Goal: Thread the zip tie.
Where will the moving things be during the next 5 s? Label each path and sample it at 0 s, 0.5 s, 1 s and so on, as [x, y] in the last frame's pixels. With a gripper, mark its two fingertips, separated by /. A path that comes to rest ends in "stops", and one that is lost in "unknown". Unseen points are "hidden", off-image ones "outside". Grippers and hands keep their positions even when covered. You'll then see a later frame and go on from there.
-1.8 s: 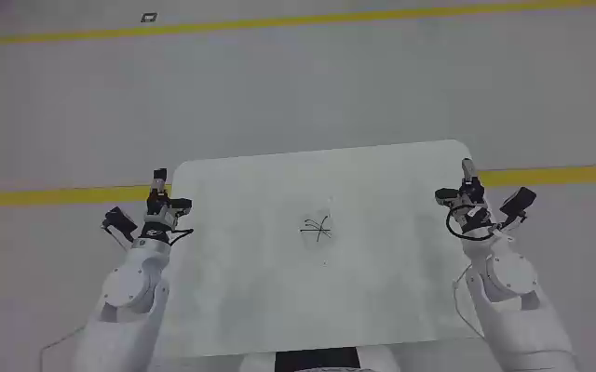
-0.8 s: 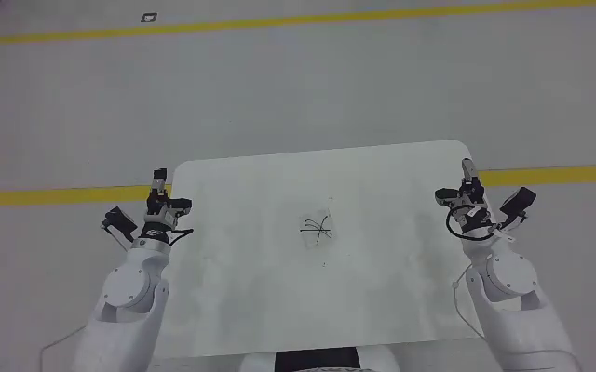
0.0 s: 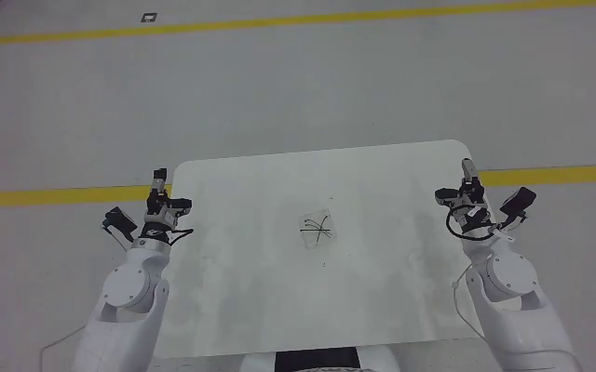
robot's left gripper: [182, 201]/[160, 170] [196, 202]/[178, 170] [196, 202]/[179, 171] [227, 204]/[219, 173] [245, 202]/[243, 173] [272, 204]/[288, 180] [272, 201]/[292, 179] [267, 203]/[307, 200] [277, 200]/[320, 213] [282, 193]/[322, 223] [289, 194]/[322, 234]

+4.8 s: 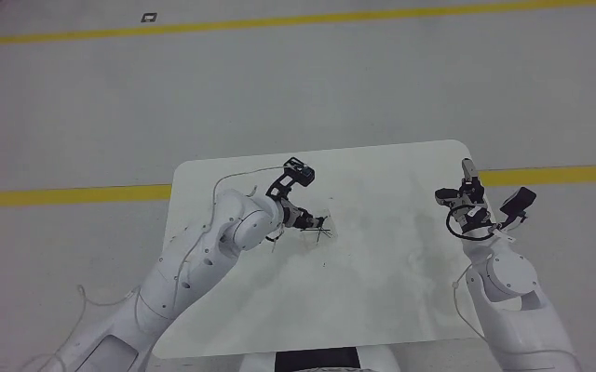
robot's left gripper: [282, 194]/[323, 224] [295, 197]/[318, 242] [301, 202]/[321, 247] [301, 206]/[319, 252] [303, 204]/[322, 251] [304, 210]/[319, 246] [308, 218]/[317, 238] [310, 221]/[315, 233] stops

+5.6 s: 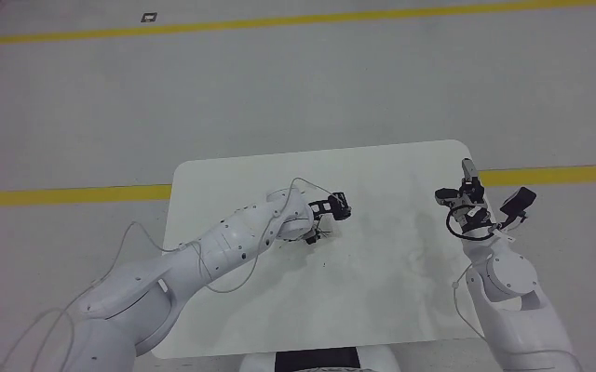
black zip tie: [317, 232] [317, 232] [318, 231] [318, 229] [318, 228] [316, 227] [312, 225] [310, 222] [306, 217] [300, 209] [292, 194]
robot's left gripper: [309, 218]/[316, 239] [312, 219]/[318, 236] [317, 221]/[320, 234] [318, 228]/[318, 228] [321, 224]/[321, 224] [315, 221]/[315, 221] [315, 224]/[315, 225] [312, 222]/[312, 223] [306, 210]/[307, 210] [307, 206]/[307, 206] [294, 188]/[294, 188]

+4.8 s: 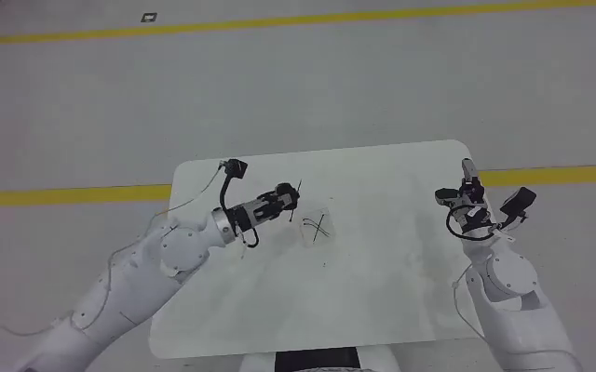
black zip tie: [295, 201] [287, 184] stops
robot's left gripper: [297, 193]/[297, 193] [287, 177]/[287, 177] stops
robot's right gripper: [468, 158]/[442, 191] [468, 158]/[442, 191] [428, 162]/[415, 193] [347, 177]/[356, 201] [328, 184]/[343, 203] [282, 195]/[292, 214] [292, 203]/[290, 224] [291, 201]/[287, 221] [294, 198]/[286, 217] [282, 199]/[282, 208] [282, 200]/[283, 204]

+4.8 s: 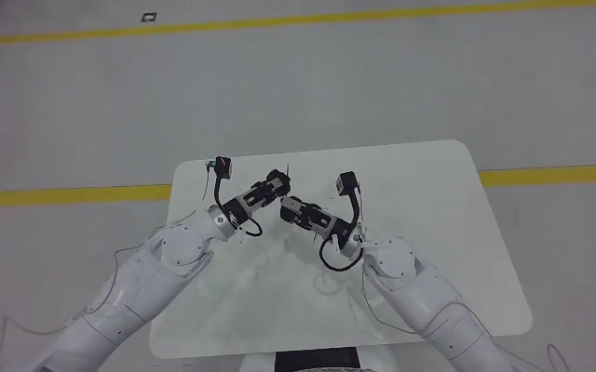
black zip tie: [287, 184] [287, 184] [288, 184] [289, 187] [290, 195] [292, 205] [293, 216] [293, 228] [289, 235] [286, 249] [287, 255]
robot's left gripper: [287, 177]/[287, 177] [287, 177]/[287, 177] [287, 177]/[287, 177] [287, 177]/[287, 177] [282, 183]/[288, 173] [278, 192]/[282, 177] [281, 209]/[283, 195] [275, 232]/[262, 211] [277, 237]/[266, 217] [288, 251]/[282, 222] [294, 259]/[286, 229]
robot's right gripper: [282, 199]/[283, 205] [283, 202]/[283, 202] [285, 201]/[285, 201] [286, 202]/[286, 202] [286, 203]/[286, 203] [290, 216]/[290, 216] [292, 221]/[292, 221] [298, 243]/[298, 243] [297, 247]/[297, 247] [292, 265]/[292, 265] [291, 268]/[291, 268]

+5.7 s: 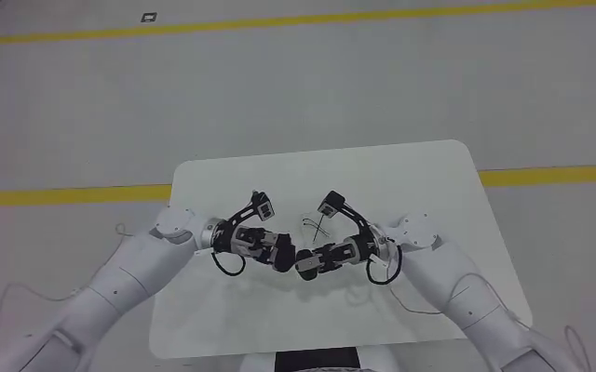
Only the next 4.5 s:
black zip tie: [290, 258] [290, 260] [291, 261] [292, 260] [290, 258] [289, 244] [292, 230] [293, 218] stops
robot's left gripper: [294, 261]/[287, 240] [296, 266]/[291, 250] [295, 263]/[294, 259] [294, 263]/[294, 261] [293, 261]/[293, 260] [292, 241]/[292, 241] [295, 228]/[295, 227] [294, 219]/[294, 219] stops
robot's right gripper: [296, 268]/[296, 269] [295, 274]/[295, 275] [297, 273]/[297, 273] [298, 271]/[298, 271] [299, 267]/[298, 267] [315, 238]/[302, 254] [315, 217]/[302, 241] [316, 201]/[304, 230] [311, 199]/[301, 223] [300, 216]/[299, 217]

